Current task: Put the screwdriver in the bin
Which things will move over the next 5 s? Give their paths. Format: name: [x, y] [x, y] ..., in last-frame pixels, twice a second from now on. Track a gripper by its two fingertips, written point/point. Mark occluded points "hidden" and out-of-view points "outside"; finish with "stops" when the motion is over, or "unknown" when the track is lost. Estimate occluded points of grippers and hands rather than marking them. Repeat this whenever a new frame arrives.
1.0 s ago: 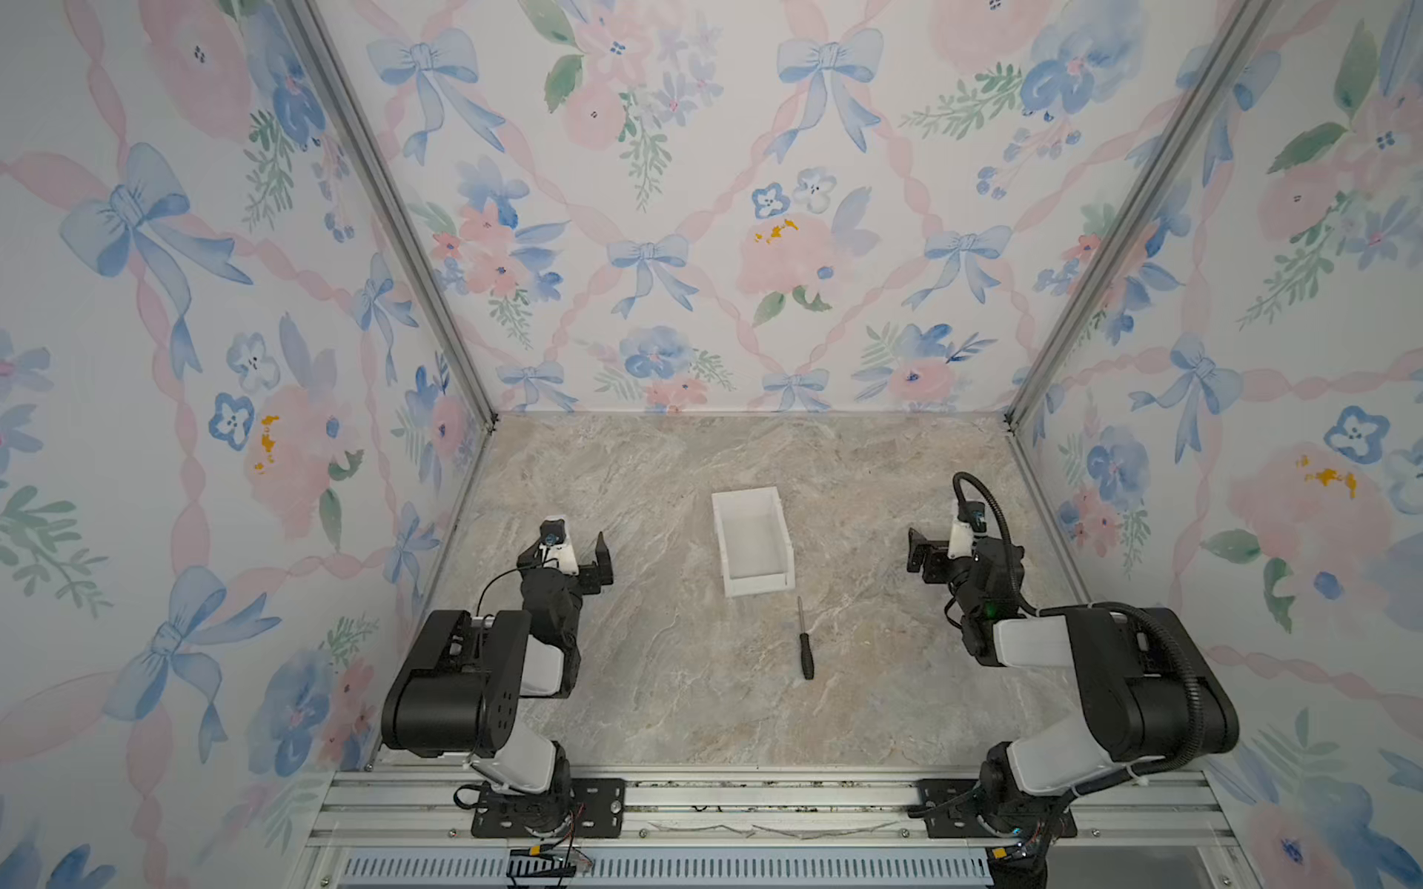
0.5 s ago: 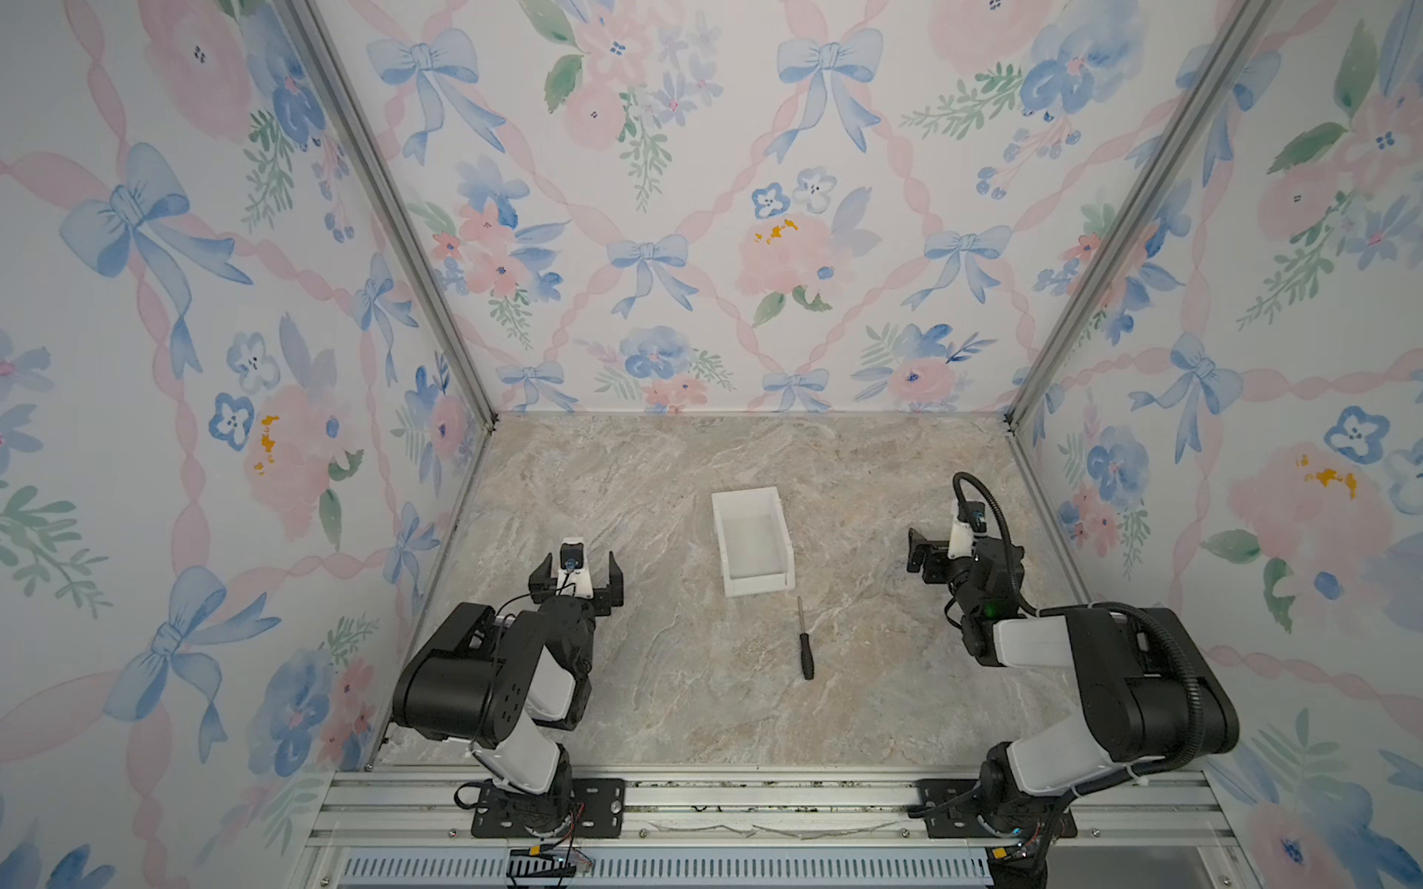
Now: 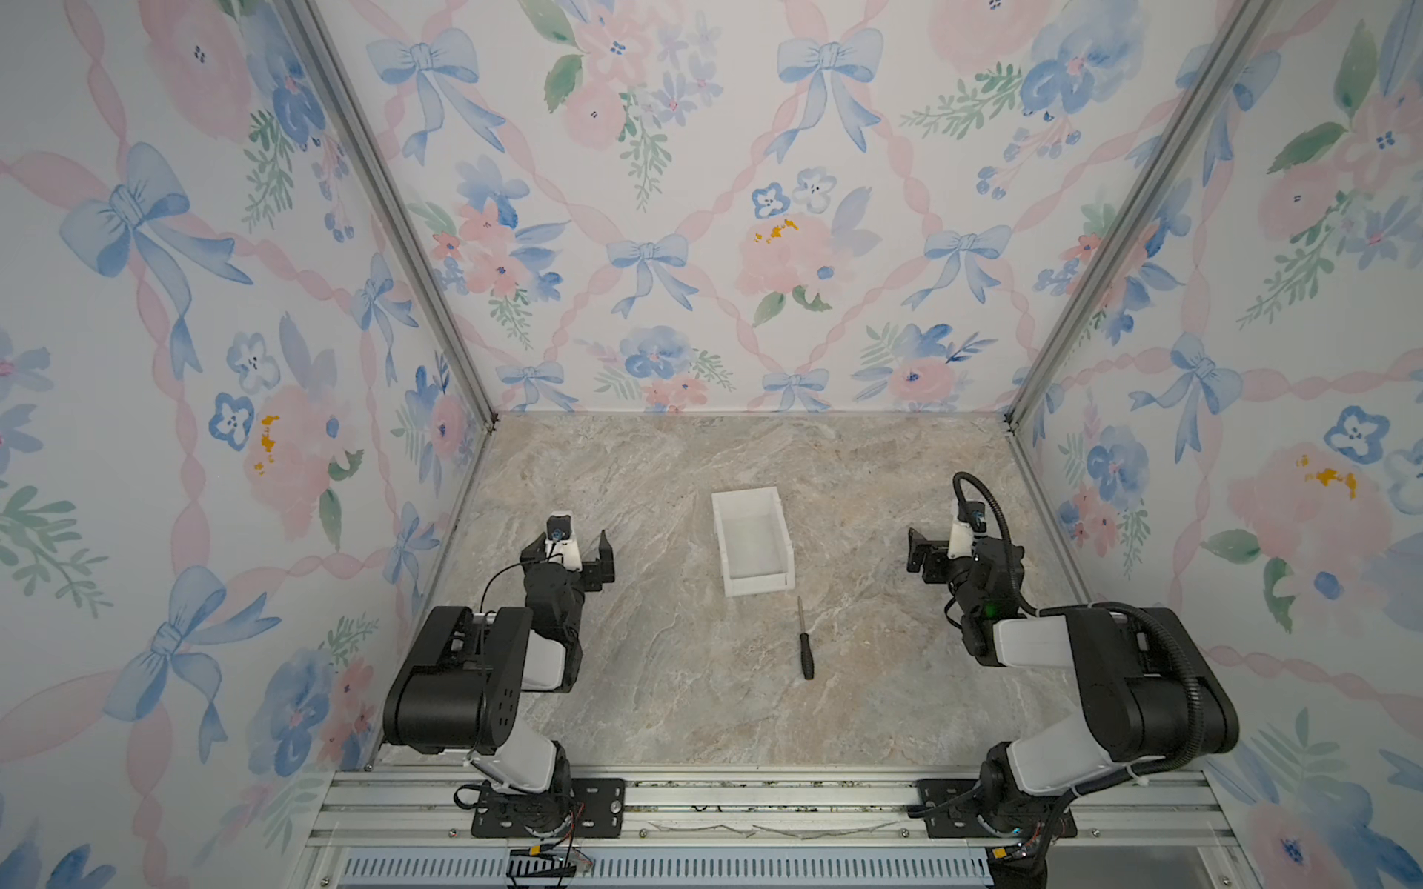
black-handled screwdriver: [805, 642] [805, 642] [805, 642] [805, 642] hidden hidden hidden hidden [832, 595] [794, 558] [763, 547]
left gripper: [542, 533]/[602, 529] [549, 536]/[609, 531] [583, 487]/[623, 487] [621, 513]/[661, 533] [623, 521]/[663, 542] [623, 521]/[663, 541] [623, 517]/[663, 537] [623, 512]/[663, 532] stops
right gripper: [909, 527]/[967, 529] [900, 467]/[954, 467] [818, 598]/[863, 587] [800, 662]/[829, 653] [788, 668]/[820, 661] [794, 662]/[816, 658] [796, 660]/[814, 658] [815, 649]/[830, 646] [830, 614]/[845, 609] [792, 576]/[807, 571] [758, 562]/[774, 558]

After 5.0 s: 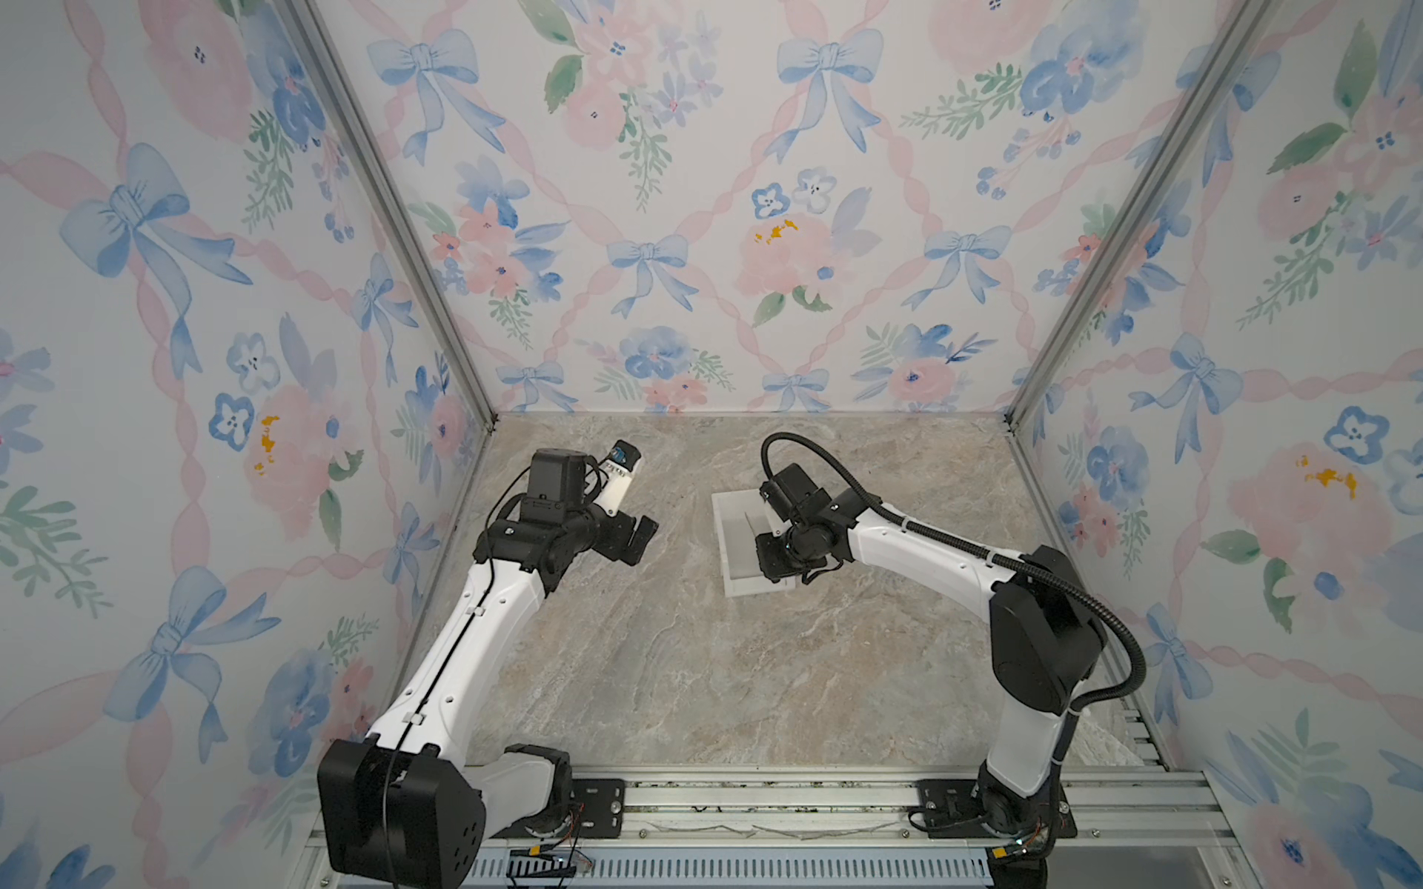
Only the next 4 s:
black-handled screwdriver: [763, 547] [746, 536] [739, 542] stops
left gripper: [616, 505]/[656, 525] [616, 505]/[656, 525] [616, 505]/[656, 525] [616, 505]/[656, 525] [614, 502]/[654, 516] [585, 516]/[625, 516] [564, 533]/[614, 531] [542, 542]/[602, 538] [541, 537]/[601, 533]
right gripper: [758, 562]/[774, 558] [741, 550]/[757, 545] [734, 555]/[750, 551] [730, 554]/[751, 549] [727, 535]/[760, 528] [865, 498]/[900, 496] [904, 525]/[950, 527] [936, 545]/[989, 549] [920, 530]/[975, 533]

